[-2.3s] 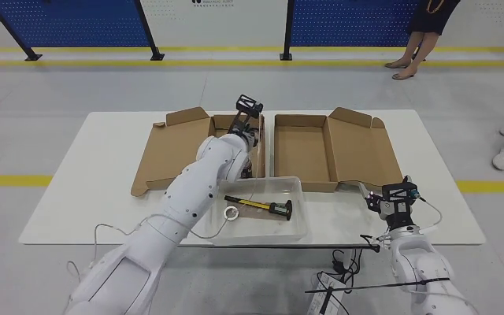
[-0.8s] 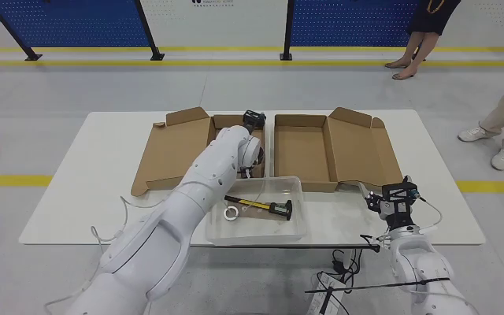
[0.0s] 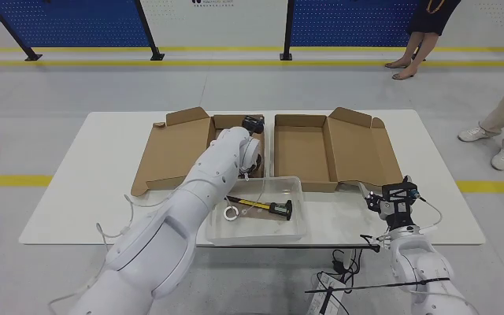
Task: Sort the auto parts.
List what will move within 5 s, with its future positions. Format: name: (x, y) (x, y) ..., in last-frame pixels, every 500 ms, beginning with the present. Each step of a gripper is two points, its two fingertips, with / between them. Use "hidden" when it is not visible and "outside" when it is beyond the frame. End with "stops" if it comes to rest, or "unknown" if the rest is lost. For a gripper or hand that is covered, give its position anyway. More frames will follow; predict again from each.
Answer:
robot's left gripper: (248, 158)/(253, 160) (233, 147)/(268, 162) (242, 118)/(279, 136) (231, 101)/(275, 122) (171, 112)/(224, 124) (112, 136)/(172, 138) (103, 139)/(163, 139) stops
robot's right gripper: (354, 186)/(404, 178) (354, 186)/(404, 178) (354, 186)/(404, 178) (354, 186)/(404, 178) (354, 186)/(404, 178) (354, 186)/(404, 178) (351, 181)/(400, 173) (326, 182)/(362, 165) (311, 208)/(338, 182) (296, 204)/(324, 174) (256, 222)/(283, 188)

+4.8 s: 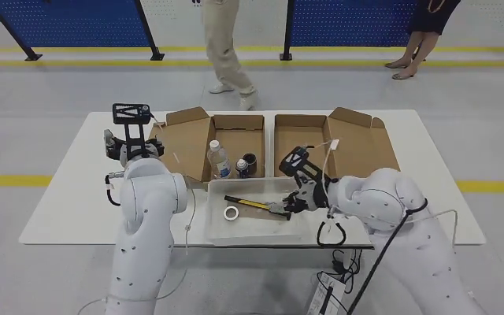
robot's right gripper: (269, 212)/(297, 179) (246, 230)/(273, 197) (245, 221)/(274, 191) (243, 219)/(273, 190) (241, 217)/(270, 188) (238, 222)/(273, 196) (238, 218)/(275, 197) (236, 217)/(274, 198) (235, 215)/(269, 199) (234, 215)/(257, 204) (231, 215)/(250, 206)

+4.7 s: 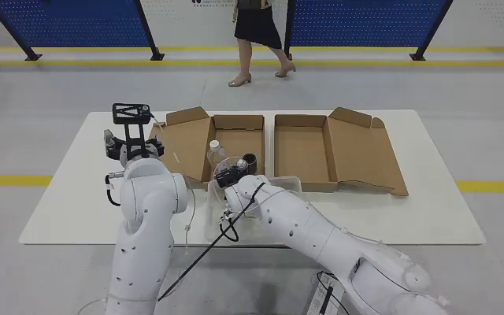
white ring: (231, 213) hidden hidden hidden hidden (247, 198) (249, 192) (251, 185) (250, 182) (273, 164) hidden
robot's right gripper: (234, 215)/(253, 206) (231, 215)/(249, 206) (233, 216)/(246, 210) (240, 212)/(241, 212) (240, 204)/(241, 204) (255, 200)/(256, 200) (254, 193)/(254, 193) (250, 188)/(250, 189) (249, 185)/(249, 185) (275, 167)/(275, 167) (310, 155)/(310, 155)

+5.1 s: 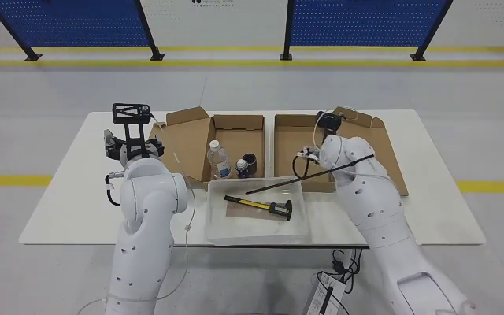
robot's right gripper: (313, 155)/(313, 155) (309, 167)/(310, 167) (302, 173)/(303, 173) (297, 174)/(305, 175) (294, 157)/(305, 157) (286, 153)/(301, 147) (266, 196)/(278, 179) (265, 215)/(275, 196) (272, 221)/(282, 203) (271, 218)/(281, 200) (267, 224)/(278, 203)

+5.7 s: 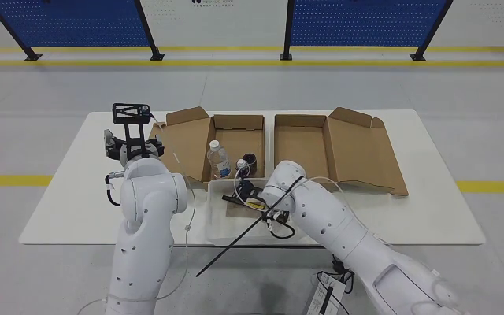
yellow and black caliper: (259, 207) (258, 207) (257, 208) (256, 209) (256, 209) (255, 209) (255, 210) (254, 210) (253, 207) (249, 198) (246, 185)
robot's right gripper: (263, 226)/(276, 200) (263, 228)/(275, 204) (258, 227)/(270, 203) (265, 222)/(275, 204) (266, 221)/(276, 204) (264, 224)/(272, 207) (264, 223)/(273, 207) (265, 221)/(270, 212) (262, 220)/(267, 211) (259, 212)/(265, 204) (257, 205)/(263, 197)

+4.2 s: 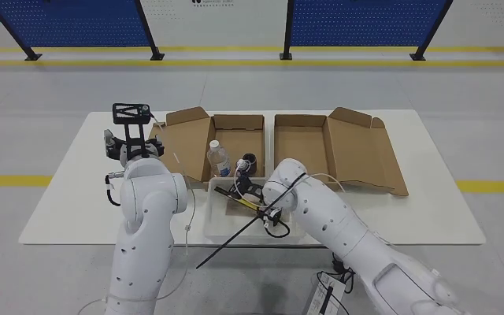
yellow and black caliper: (251, 205) (246, 192) (246, 180) (251, 173) (259, 165) (273, 151) (301, 143) (317, 143) (315, 150) (312, 155) (310, 158)
robot's right gripper: (261, 217)/(266, 209) (258, 208)/(264, 200) (256, 200)/(262, 193) (257, 194)/(263, 188) (258, 193)/(263, 187) (271, 176)/(278, 173) (300, 155)/(309, 155) (314, 158)/(323, 159) (310, 165)/(319, 165) (309, 171)/(317, 171) (308, 173)/(317, 173)

